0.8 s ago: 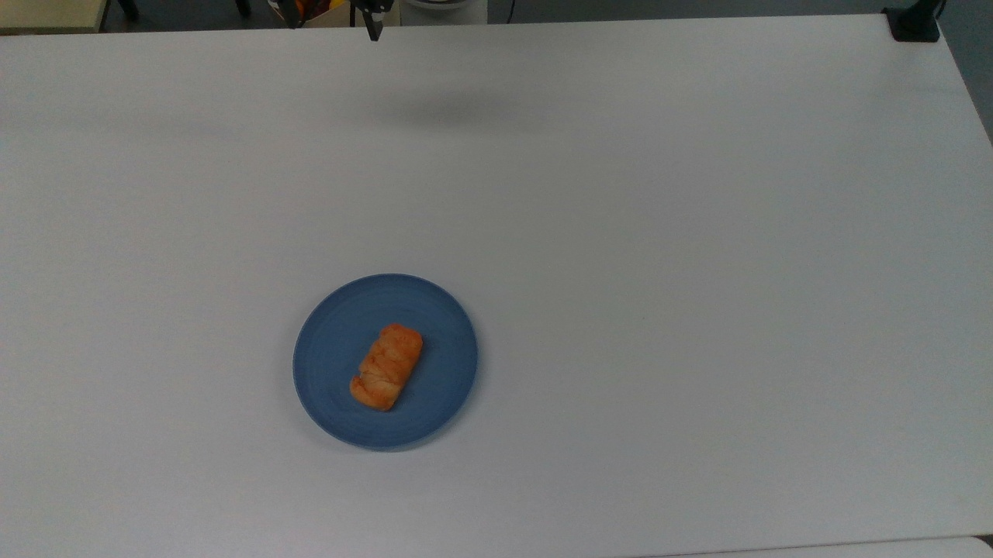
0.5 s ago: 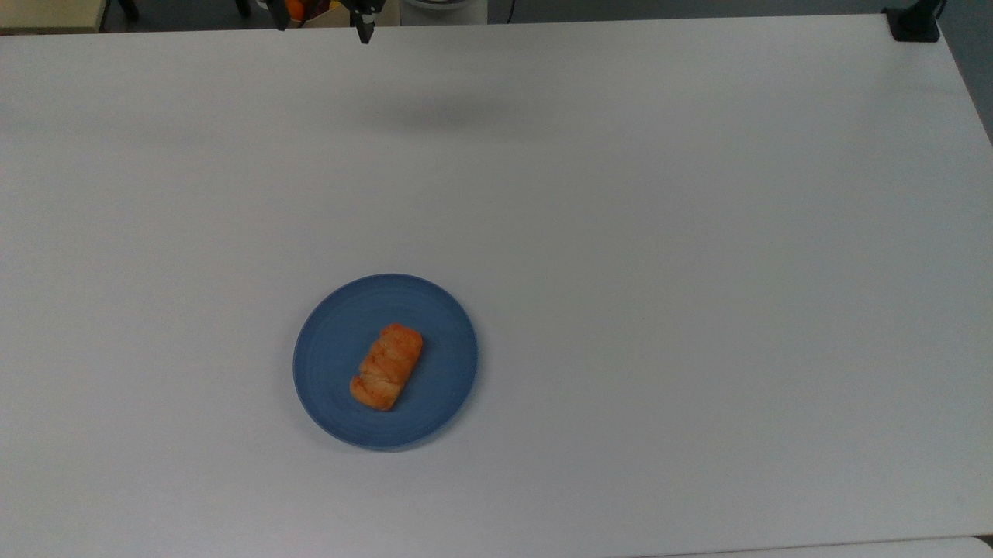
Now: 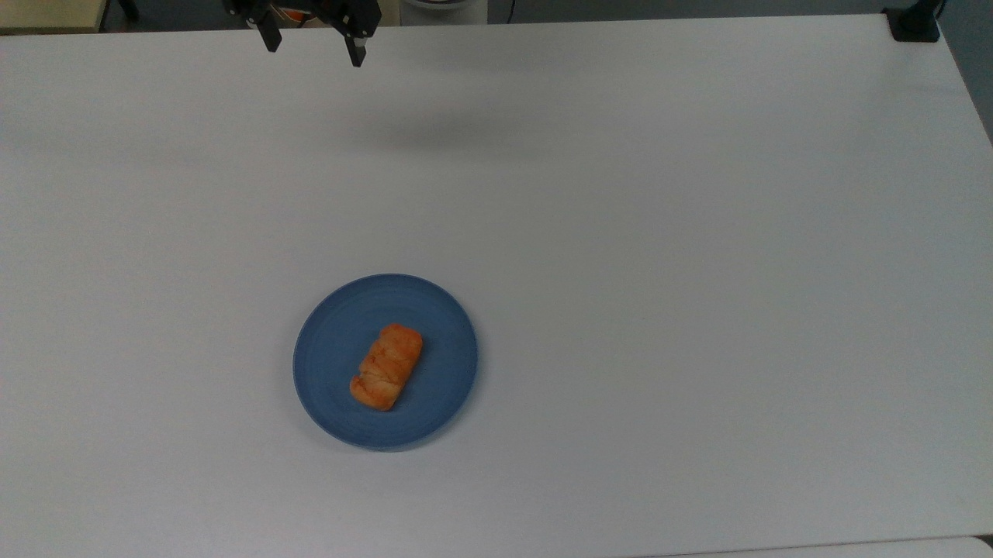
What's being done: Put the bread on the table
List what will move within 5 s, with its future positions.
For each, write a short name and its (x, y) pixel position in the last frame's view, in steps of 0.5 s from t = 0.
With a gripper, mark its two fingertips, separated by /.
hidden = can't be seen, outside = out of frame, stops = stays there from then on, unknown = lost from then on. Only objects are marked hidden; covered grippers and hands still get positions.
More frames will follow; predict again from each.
golden brown bread: (386, 367) (386, 367) (386, 367) (386, 367) (387, 367) (388, 368) (367, 362) (373, 309) (470, 223) (603, 162) (697, 128)
gripper: (280, 47)/(357, 61) (274, 187)/(351, 203) (338, 305)/(406, 326) (346, 347)/(410, 369) (361, 353)/(423, 376) (380, 368)/(405, 377) (373, 370)/(385, 374) (351, 315)/(361, 318) (469, 212)/(480, 214) (615, 158)/(626, 158) (702, 120)/(712, 119)

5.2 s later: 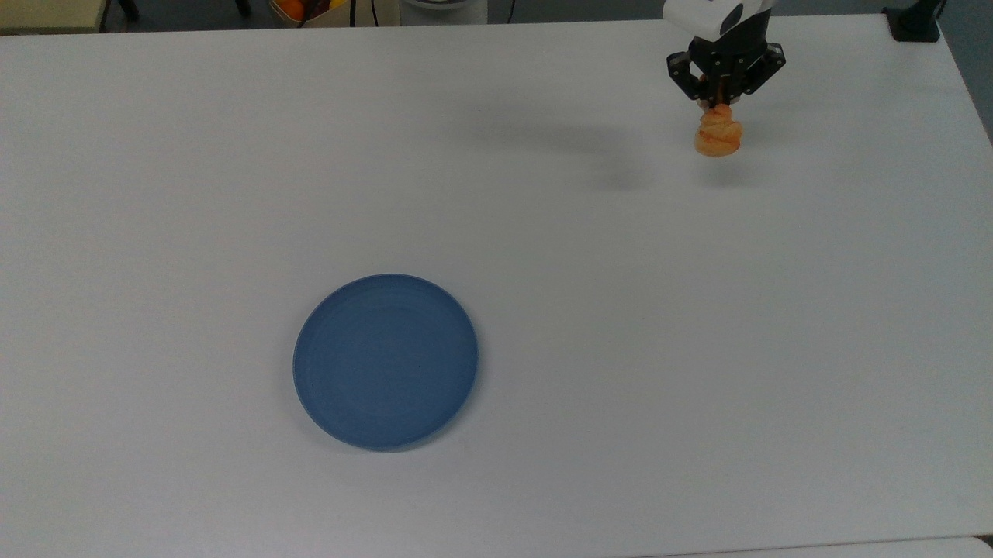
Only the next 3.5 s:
gripper: (714, 117)/(723, 117) (729, 115)/(738, 115) (726, 114)/(734, 114) (711, 115)/(745, 114) (700, 111)/(758, 111) (697, 99)/(759, 104) (641, 76)/(714, 83) (444, 84)/(524, 96)

